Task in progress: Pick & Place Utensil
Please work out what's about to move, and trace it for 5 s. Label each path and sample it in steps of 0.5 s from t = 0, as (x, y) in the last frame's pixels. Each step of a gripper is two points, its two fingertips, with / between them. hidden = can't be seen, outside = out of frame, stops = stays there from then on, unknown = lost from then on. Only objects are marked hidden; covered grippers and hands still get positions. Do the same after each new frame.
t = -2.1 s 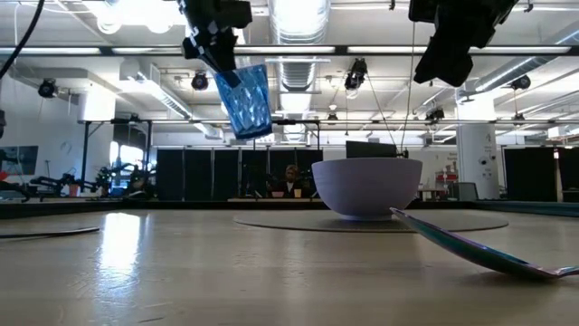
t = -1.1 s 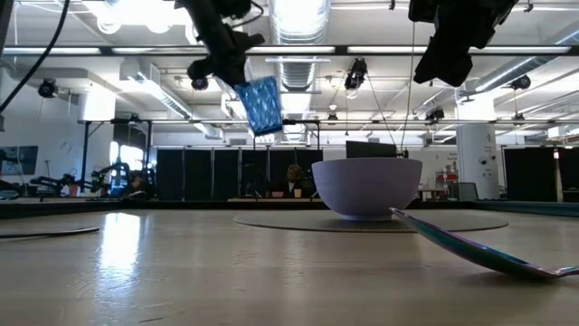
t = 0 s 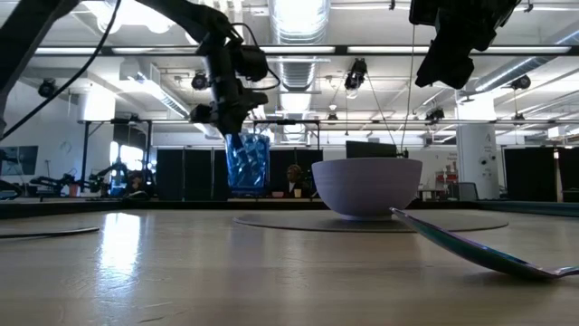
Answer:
blue translucent cup: (248, 164) (250, 172) (249, 179) (250, 180) (247, 183) stops
robot's left gripper: (233, 141)/(233, 141) (236, 151)/(236, 151) (235, 158)/(235, 158) (235, 159)/(236, 158) (232, 164)/(232, 164) (230, 165)/(232, 165) (228, 165)/(235, 164) (232, 151)/(240, 149) (231, 130)/(239, 127) (232, 110)/(239, 106) (243, 71)/(248, 64)
robot's right gripper: (419, 76)/(418, 83) (419, 77)/(418, 82) (419, 76)/(418, 82) (419, 77)/(418, 82) (419, 76)/(418, 82) (419, 76)/(418, 82) (419, 77)/(418, 82) (419, 76)/(418, 82) (422, 74)/(420, 80) (446, 57)/(443, 65) (494, 31)/(490, 42)

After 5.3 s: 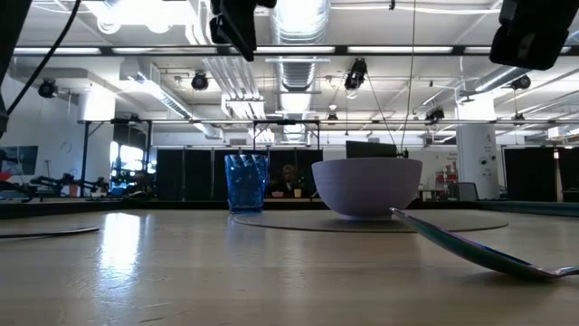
robot's left gripper: (248, 52)/(251, 44) (247, 61)/(246, 51) (228, 66)/(226, 54) (205, 67)/(203, 52) (199, 64)/(196, 49) (200, 63)/(198, 48) stops
robot's right gripper: (525, 16)/(520, 29) (569, 13)/(558, 28) outside outside outside outside outside outside outside outside outside

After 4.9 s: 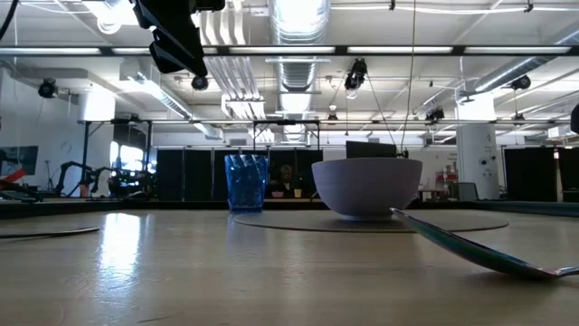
blue plastic utensil: hidden hidden hidden hidden (517, 44) (480, 36) (442, 28) (411, 22) (366, 31) (321, 40) (295, 50)
robot's left gripper: (202, 62)/(200, 46) (202, 62)/(200, 46) (203, 62)/(200, 47) (203, 62)/(199, 47) (204, 64)/(199, 46) (240, 40)/(232, 17) outside outside outside stops

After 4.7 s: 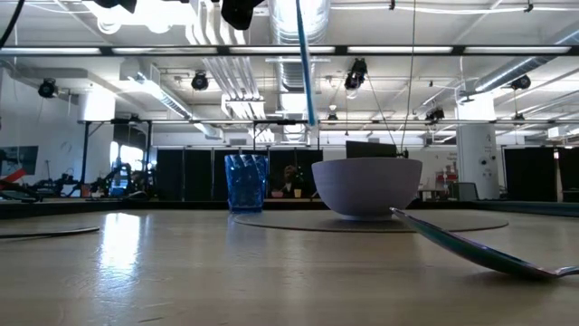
blue plastic utensil: (303, 43) (292, 52) (291, 49) (290, 50) (287, 57) (274, 55) (258, 51) (244, 63) (246, 94) (247, 117) (246, 128)
robot's left gripper: outside outside outside outside outside outside outside (244, 29)/(244, 29) (248, 67)/(248, 67) (251, 88)/(251, 88) (254, 108)/(254, 108)

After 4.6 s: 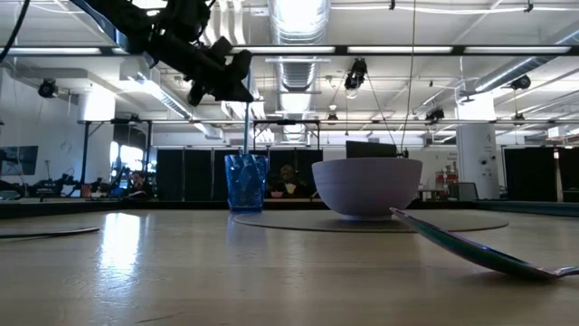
blue plastic utensil: (247, 121) (246, 130) (245, 139) (243, 148) (242, 150) (241, 155) (244, 160) stops
robot's left gripper: (251, 92)/(251, 92) (254, 111)/(254, 111) (253, 117)/(253, 117) (248, 118)/(250, 118) (245, 120)/(251, 119) (238, 128)/(247, 128) (234, 132)/(243, 132) (228, 123)/(237, 123) (212, 86)/(221, 84) (206, 68)/(211, 62) (198, 49)/(198, 37)

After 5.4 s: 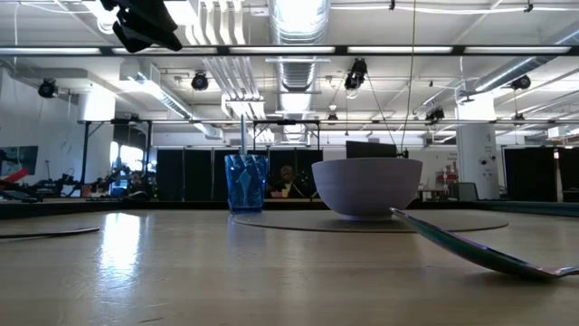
robot's left gripper: (179, 36)/(176, 18) (167, 55)/(163, 40) (164, 60)/(161, 46) stops
robot's right gripper: outside outside outside outside/(566, 60) outside outside outside outside outside outside outside

